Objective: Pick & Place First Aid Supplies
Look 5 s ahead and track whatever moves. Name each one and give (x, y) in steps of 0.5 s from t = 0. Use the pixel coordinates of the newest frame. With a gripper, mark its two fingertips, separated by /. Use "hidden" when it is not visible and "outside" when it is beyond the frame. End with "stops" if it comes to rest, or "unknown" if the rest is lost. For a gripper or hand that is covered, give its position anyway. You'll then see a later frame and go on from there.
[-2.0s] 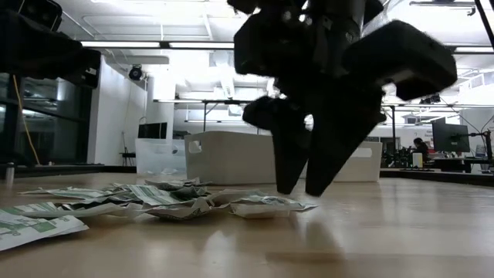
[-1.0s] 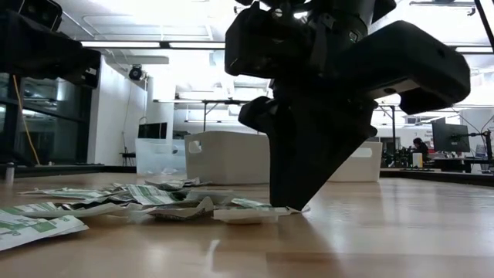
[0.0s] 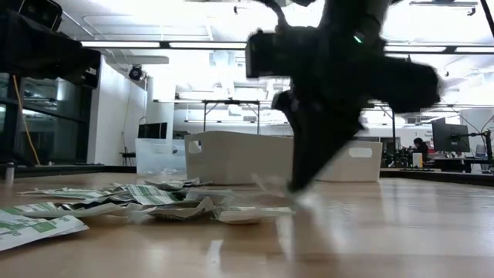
small green and white packet: (274, 188) (249, 129) (241, 130) (238, 130) hidden hidden hidden hidden hidden hidden hidden
robot's right gripper: (295, 189)/(294, 189) (253, 124)/(253, 124) (236, 123)/(236, 123) (238, 126)/(238, 127) (229, 119)/(237, 126) (224, 92)/(230, 103) (276, 39)/(269, 65) (289, 115)/(257, 121) (283, 198)/(253, 169) (270, 224)/(246, 186) (256, 229)/(242, 201)

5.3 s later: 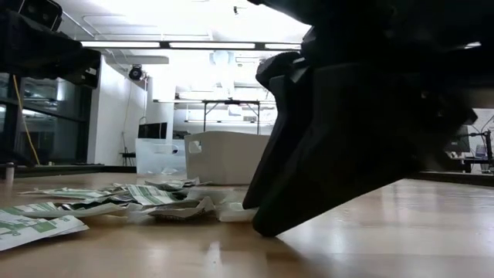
white gauze packet: (245, 213) (236, 196) (236, 166) (252, 116) (249, 106) (240, 106) (241, 122) (240, 124) hidden hidden hidden
flat green and white packet: (255, 209) (253, 205) (245, 192) (229, 167) (232, 175) (240, 192) stops
robot's right gripper: (262, 231)/(254, 216) (262, 231)/(261, 230) (275, 177)/(274, 177) (258, 96)/(258, 96) (236, 63)/(236, 63) (231, 92)/(232, 92) (234, 110)/(234, 110) (234, 113)/(235, 114) (233, 112)/(240, 117) (254, 103)/(261, 115) (254, 140)/(262, 153)

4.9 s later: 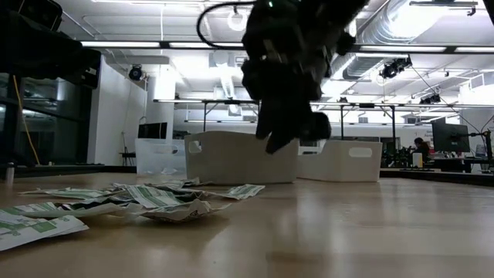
flat green and white packet: (240, 192) (240, 192) (240, 192) (240, 192) (240, 192) (240, 192) (240, 192) (239, 191) (236, 187) (231, 151) (232, 129)
robot's right gripper: (257, 133)/(265, 146) (255, 156)/(263, 168) (253, 160)/(261, 171) (265, 175)/(273, 187) (261, 180)/(269, 194) (260, 180)/(268, 194) (258, 181)/(268, 197) (253, 177)/(269, 200) (242, 191)/(257, 210) (247, 198)/(247, 198) (234, 80)/(234, 80)

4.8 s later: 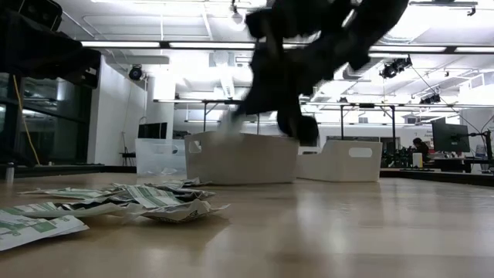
flat green and white packet: (228, 129) (239, 130) (249, 130) hidden hidden hidden hidden hidden hidden hidden hidden
robot's right gripper: (234, 124)/(234, 124) (246, 93)/(246, 93) (250, 124)/(250, 124) (247, 126)/(256, 135) (242, 122)/(254, 134) (261, 113)/(272, 123) (275, 72)/(280, 88) (324, 65)/(326, 88) (363, 101)/(378, 129) (278, 143)/(310, 179) (200, 169)/(243, 211)

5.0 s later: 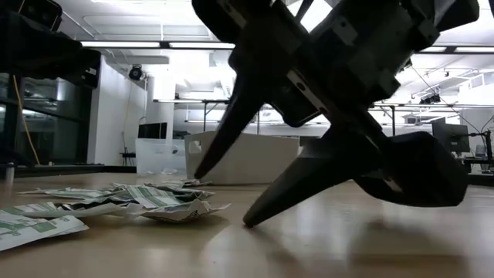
crinkled white wipe packet: (179, 212) (179, 212) (179, 212) (177, 211) (174, 210) (172, 214) (189, 191) (191, 73) (188, 14) (174, 19) (172, 27)
robot's left gripper: (97, 43)/(80, 34) (97, 43)/(80, 34) (97, 43)/(80, 34) (97, 43)/(80, 34) (97, 43)/(80, 34) (97, 43)/(80, 34) (97, 43)/(80, 34) (112, 46)/(100, 37) (115, 50)/(106, 36) (125, 21)/(118, 5) (151, 14)/outside
robot's right gripper: (200, 169)/(243, 211) (193, 196)/(237, 237) (192, 198)/(231, 234) (189, 197)/(224, 229) (201, 208)/(224, 228) (216, 222)/(217, 223) (228, 198)/(228, 198) (213, 56)/(213, 56) (211, 13)/(211, 13) (190, 17)/(190, 17) (186, 24)/(186, 24)

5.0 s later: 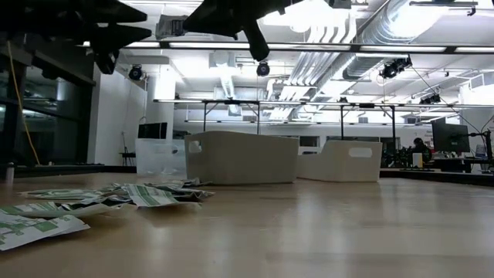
crinkled white wipe packet: (172, 27) (168, 32) (170, 42) (169, 63) (163, 110) (160, 114) (174, 123) (174, 159) (174, 171) stops
robot's left gripper: (151, 14)/outside (175, 20)/(175, 8) (177, 26)/(177, 26) (173, 47)/(173, 47) (165, 97)/(165, 97) (163, 101)/(163, 101) (176, 113)/(176, 113) (175, 120)/(179, 117) (172, 91)/(173, 88) (152, 72)/(151, 71) (124, 75)/(124, 75)
robot's right gripper: (186, 24)/(186, 24) (184, 27)/(184, 27) (184, 22)/(184, 23) outside/(237, 16) (255, 27)/(262, 40) (258, 34)/(268, 46) (260, 37)/(272, 48) (260, 37)/(272, 48) (262, 40)/(272, 52) (260, 31)/(268, 45) (274, 31)/(280, 45)

